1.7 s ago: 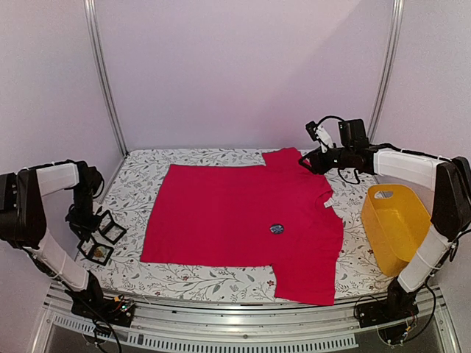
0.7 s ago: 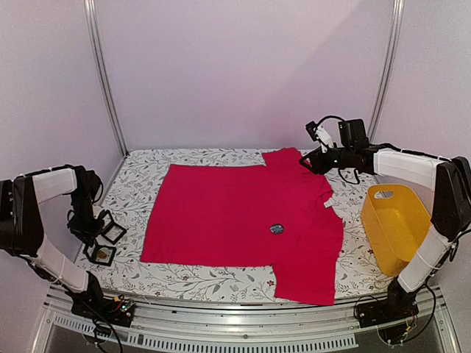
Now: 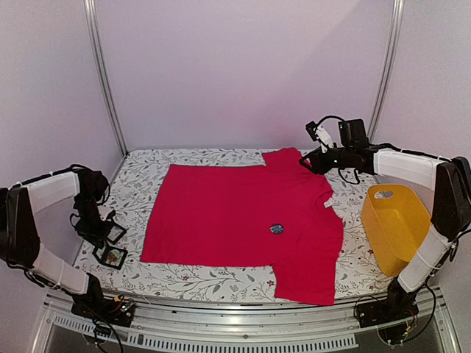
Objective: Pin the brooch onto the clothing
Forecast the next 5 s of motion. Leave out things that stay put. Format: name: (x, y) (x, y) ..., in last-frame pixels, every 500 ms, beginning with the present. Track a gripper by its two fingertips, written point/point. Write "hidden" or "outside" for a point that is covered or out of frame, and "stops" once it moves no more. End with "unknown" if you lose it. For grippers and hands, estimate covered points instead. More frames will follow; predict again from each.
round brooch with white back: (112, 257) (119, 245) (127, 232) (129, 219) (129, 207) (130, 202) (130, 201) (130, 201) hidden hidden hidden
black hinged display case: (110, 254) (118, 242) (125, 229) (127, 216) (128, 204) (130, 199) stops
black hinged display case: (110, 229) (108, 227) (106, 224) (104, 221) stops
robot's left gripper: (100, 247)/(102, 248) (110, 239)/(112, 240) (118, 224)/(119, 225) (119, 206)/(121, 206) (118, 197)/(120, 198) (122, 191)/(125, 192) (120, 166)/(135, 173) (125, 197)/(143, 191) (120, 204)/(133, 196) (127, 202)/(138, 195) (130, 200)/(138, 195)
robot's right gripper: (300, 162)/(308, 157) (300, 162)/(308, 157) (300, 162)/(308, 158) (300, 163)/(308, 158) (299, 165)/(308, 160) (300, 166)/(308, 161) (299, 167)/(307, 162) (295, 166)/(304, 161) (293, 169)/(301, 163) stops

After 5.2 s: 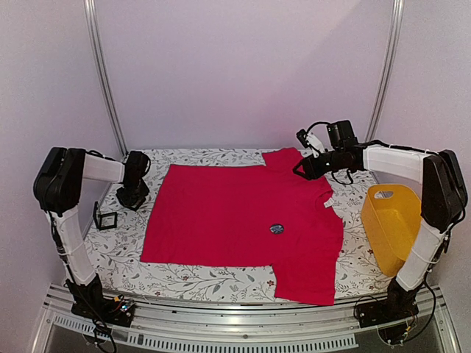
round brooch with white back: hidden hidden hidden hidden hidden (254, 178) (255, 182) (255, 184) (255, 187) (274, 179) (268, 159)
robot's left gripper: (129, 201)/(139, 195) (128, 205)/(139, 199) (130, 205)/(138, 199) (132, 199)/(142, 195) (177, 169)/(188, 170) (246, 172)/(254, 182) (253, 175)/(260, 187) (252, 175)/(259, 187) (252, 175)/(259, 189) (228, 152)/(239, 163) (243, 150)/(251, 156)
robot's right gripper: (293, 171)/(301, 166) (293, 172)/(301, 167) (293, 172)/(301, 167) (292, 172)/(301, 167) (299, 163)/(307, 161) (272, 159)/(280, 159) (264, 167)/(268, 170) (255, 180)/(259, 183) (255, 185)/(255, 185) (280, 181)/(280, 180) (271, 158)/(271, 157)

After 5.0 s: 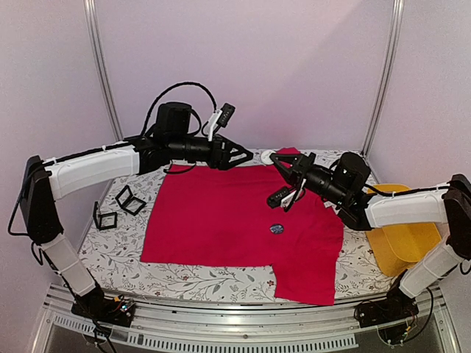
round brooch with white back: (268, 157) (255, 168) (256, 168) (255, 168) (251, 166) (251, 171) (250, 174) (248, 176) (251, 176) (254, 173) (255, 157)
robot's left gripper: (243, 150)/(251, 156) (249, 155)/(252, 157) (252, 163)/(254, 164) (255, 164)/(255, 164) (247, 157)/(247, 157) (247, 164)/(248, 164) (248, 169)/(248, 170) (246, 171)/(246, 171) (248, 172)/(248, 172) (236, 166)/(243, 184) (247, 158)/(249, 166)
robot's right gripper: (270, 158)/(270, 158) (259, 167)/(259, 166) (259, 168)/(259, 167) (260, 168)/(259, 161) (268, 152)/(277, 119) (258, 162)/(259, 154) (255, 176)/(257, 170) (254, 185)/(253, 175) (252, 185)/(252, 185) (254, 184)/(254, 184) (252, 165)/(252, 165)

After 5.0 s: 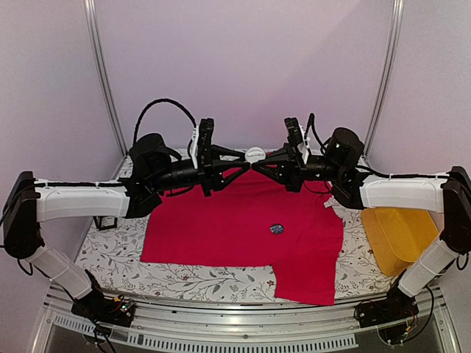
round brooch with white back: (255, 156) (257, 160) (252, 171) (249, 180) (249, 182) (247, 174) (249, 160) stops
robot's left gripper: (247, 157)/(249, 165) (252, 160)/(252, 161) (246, 172)/(247, 173) (244, 183)/(244, 184) (244, 185)/(244, 186) (234, 176)/(238, 187) (241, 165)/(243, 173) (244, 164)/(245, 165) stops
robot's right gripper: (252, 165)/(252, 165) (253, 169)/(252, 164) (269, 167)/(269, 155) (253, 181)/(253, 174) (252, 182)/(252, 182) (252, 174)/(252, 174) (254, 159)/(254, 159) (254, 161)/(254, 161) (252, 165)/(252, 159) (251, 168)/(251, 164) (251, 164)/(251, 163)

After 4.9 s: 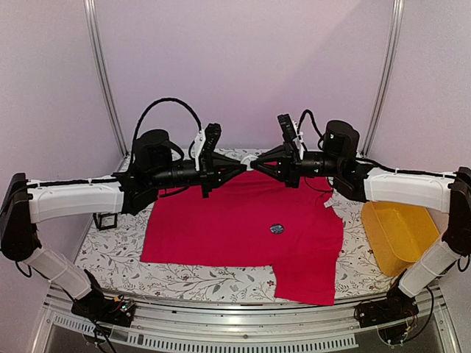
round brooch with white back: (249, 163) (249, 163) (250, 165) (250, 172) (249, 177) (248, 178) (249, 177) (258, 183) (272, 195) (269, 201) (265, 206)
robot's left gripper: (246, 168)/(246, 168) (246, 169)/(246, 169) (247, 172)/(247, 172) (246, 175)/(247, 176) (244, 180)/(244, 180) (245, 179)/(245, 180) (246, 183)/(246, 183) (234, 169)/(241, 177) (226, 213)/(234, 222) (252, 222)/(257, 237) (250, 230)/(251, 233)
robot's right gripper: (251, 164)/(251, 163) (250, 166)/(250, 165) (247, 171)/(248, 166) (257, 191)/(256, 171) (259, 175)/(259, 165) (256, 179)/(255, 174) (256, 179)/(256, 176) (264, 177)/(264, 177) (278, 201)/(278, 201) (278, 201)/(278, 201) (269, 209)/(269, 209)

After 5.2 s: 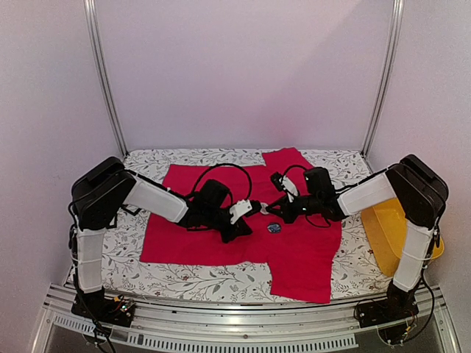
round brooch with white back: (264, 208) (261, 215) (258, 223) (256, 230) stops
dark blue round brooch: (274, 228) (273, 230) (273, 231) hidden hidden (274, 237) (274, 238) (274, 239) stops
robot's left gripper: (250, 232)/(250, 232) (252, 231)/(252, 231) (252, 232)/(252, 232) (253, 232)/(253, 232) (252, 231)/(252, 232) (245, 221)/(249, 232) (246, 222)/(248, 228) (248, 226)/(249, 228) (250, 230)/(250, 231) stops
robot's right gripper: (267, 210)/(267, 210) (262, 220)/(262, 220) (261, 225)/(261, 225) (259, 232)/(259, 232) (258, 231)/(258, 231) (258, 232)/(258, 232) (257, 230)/(257, 230) (258, 231)/(258, 230) (258, 231)/(258, 230) (260, 238)/(262, 226) (260, 235)/(260, 235)

